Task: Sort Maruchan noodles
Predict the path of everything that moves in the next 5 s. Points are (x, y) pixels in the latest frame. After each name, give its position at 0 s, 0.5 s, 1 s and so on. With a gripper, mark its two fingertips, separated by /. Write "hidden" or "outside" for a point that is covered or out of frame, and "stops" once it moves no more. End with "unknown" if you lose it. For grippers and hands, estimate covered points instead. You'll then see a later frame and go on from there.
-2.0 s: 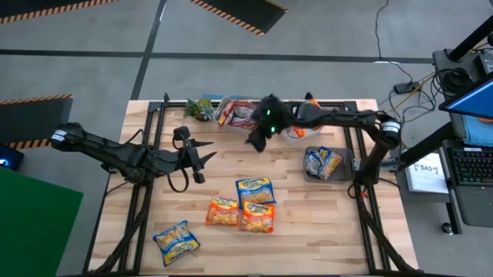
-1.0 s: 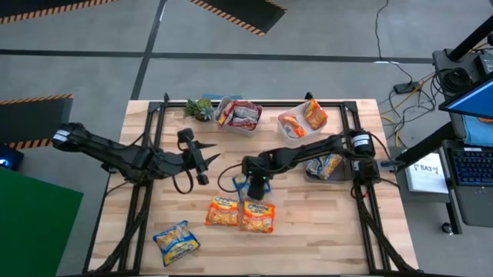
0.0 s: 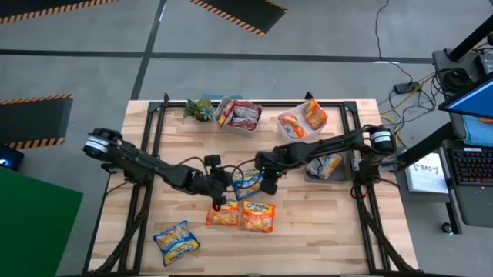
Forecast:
blue noodle packet: (248, 183) (250, 182) (250, 182) (250, 182) (249, 183) (248, 184) (247, 186) (249, 185) (263, 175) (277, 165) (310, 153)
robot's left gripper: (231, 174)/(232, 179) (235, 180)/(236, 183) (236, 179)/(236, 183) (235, 179)/(236, 183) (233, 179)/(234, 183) (232, 179)/(233, 183) (232, 179)/(233, 183) (233, 179)/(234, 183) (232, 174)/(233, 178) (228, 155)/(229, 159) (227, 146)/(228, 150)
robot's right gripper: (265, 176)/(266, 174) (268, 179)/(269, 177) (270, 177)/(271, 176) (263, 179)/(271, 172) (254, 179)/(263, 171) (253, 180)/(263, 172) (241, 187)/(247, 179) (243, 184)/(245, 181) (249, 181)/(249, 181) (271, 166)/(271, 166) (314, 145)/(315, 145)

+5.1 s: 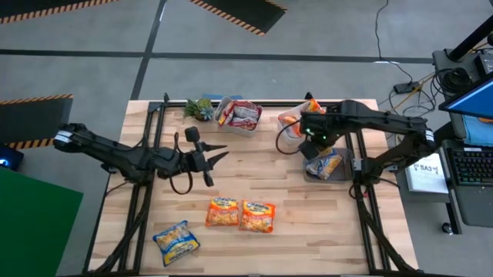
blue noodle packet: (317, 150) (333, 146) (338, 151) (343, 157) (346, 161) (341, 160) stops
robot's left gripper: (227, 146)/(228, 150) (227, 146)/(228, 150) (228, 146)/(229, 151) (228, 146)/(229, 151) (228, 146)/(229, 151) (228, 146)/(229, 151) (228, 146)/(229, 151) (227, 147)/(229, 152) (229, 159)/(230, 163) (236, 181)/(236, 185) (242, 187)/(242, 191)
robot's right gripper: (317, 145)/(317, 144) (328, 139)/(329, 139) (338, 140)/(339, 140) (347, 158)/(348, 158) (348, 165)/(348, 164) (330, 159)/(331, 158) (334, 163)/(340, 158) (311, 155)/(317, 150) (277, 175)/(279, 169) (264, 209)/(264, 206) (260, 204)/(260, 203)

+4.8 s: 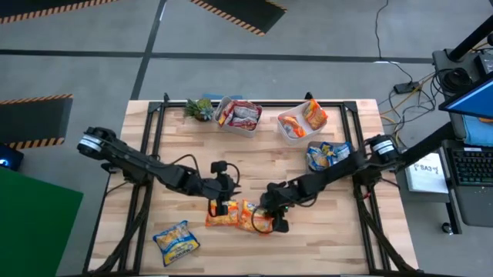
orange noodle packet: (257, 217) (255, 215) (255, 214) (254, 204) (254, 195) (254, 194) (252, 195) (251, 195) (249, 195) (246, 197) (246, 198)
robot's left gripper: (240, 187)/(240, 191) (242, 187)/(242, 191) (252, 203)/(252, 207) (255, 212)/(255, 215) (249, 192)/(248, 196) (240, 192)/(240, 196) stops
robot's right gripper: (264, 217)/(264, 215) (258, 181)/(258, 181) (262, 193)/(262, 192) (268, 210)/(268, 209) (267, 194)/(268, 193) (265, 189)/(267, 185) (259, 192)/(267, 183) (253, 191)/(262, 182) (251, 192)/(258, 185) (246, 198)/(250, 192) (247, 196)/(249, 193)

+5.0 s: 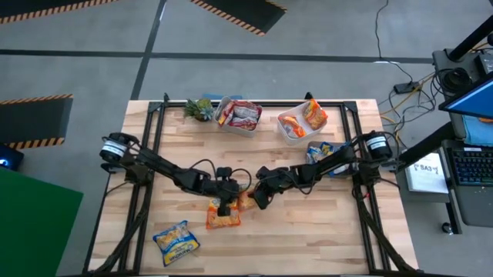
orange noodle packet: (246, 198) (248, 195) (261, 176) (282, 146) (302, 117) stops
orange noodle packet: (223, 213) (223, 213) (223, 213) (223, 213) (223, 213) (223, 213) (223, 213) (223, 213) (223, 213) (222, 215) (235, 199)
robot's left gripper: (239, 193)/(239, 196) (237, 188)/(237, 192) (230, 161)/(230, 165) (224, 148)/(225, 153) (226, 150)/(227, 154) (226, 150)/(227, 154) (226, 150)/(227, 154) (225, 154)/(226, 158) (230, 185)/(230, 189) (221, 199)/(221, 207) (232, 184)/(233, 194)
robot's right gripper: (247, 196)/(249, 193) (248, 194)/(248, 193) (258, 172)/(259, 171) (284, 125)/(285, 124) (307, 113)/(308, 112) (300, 118)/(300, 118) (298, 122)/(301, 117) (294, 114)/(300, 107) (279, 153)/(281, 143) (281, 179)/(281, 170) (278, 175)/(279, 166)

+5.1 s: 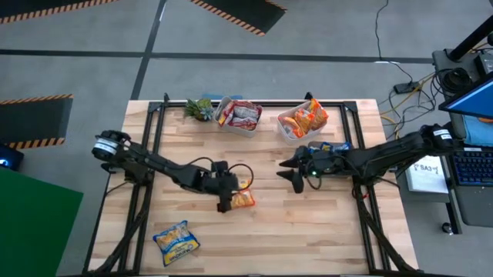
orange noodle packet: (238, 195) (236, 196) (234, 193) (233, 193) (233, 193) (250, 174) (270, 150) (291, 123) stops
robot's left gripper: (235, 182)/(236, 192) (223, 196)/(221, 206) (222, 194)/(222, 204) (222, 194)/(222, 204) (222, 192)/(222, 202) (222, 174)/(223, 185) (221, 160)/(225, 171) stops
robot's right gripper: (277, 173)/(279, 165) (260, 183)/(264, 177) (246, 195)/(249, 189) (234, 196)/(238, 190) (237, 193)/(238, 192) (249, 181)/(249, 180) (275, 138)/(276, 137) (293, 119)/(293, 118) (297, 118)/(297, 117) (304, 113)/(307, 106) (293, 116)/(295, 113)

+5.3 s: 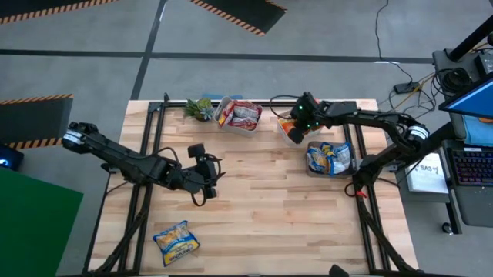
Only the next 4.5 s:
blue noodle packet: (176, 242) (176, 242) (176, 242) (192, 230) (211, 215) (232, 196) (250, 176) stops
robot's left gripper: (222, 160)/(225, 171) (222, 160)/(225, 171) (215, 177)/(217, 187) (192, 226)/(193, 234) (169, 240)/(169, 244) (223, 195)/(223, 197) (240, 190)/(240, 192) (241, 182)/(241, 184) stops
robot's right gripper: (294, 124)/(294, 123) (294, 118)/(294, 118) (287, 127)/(287, 127) (277, 159)/(277, 159) (272, 174)/(272, 174) (267, 174)/(267, 174) (264, 169)/(268, 164) (254, 172)/(263, 164) (249, 172)/(258, 164) (244, 175)/(249, 170)

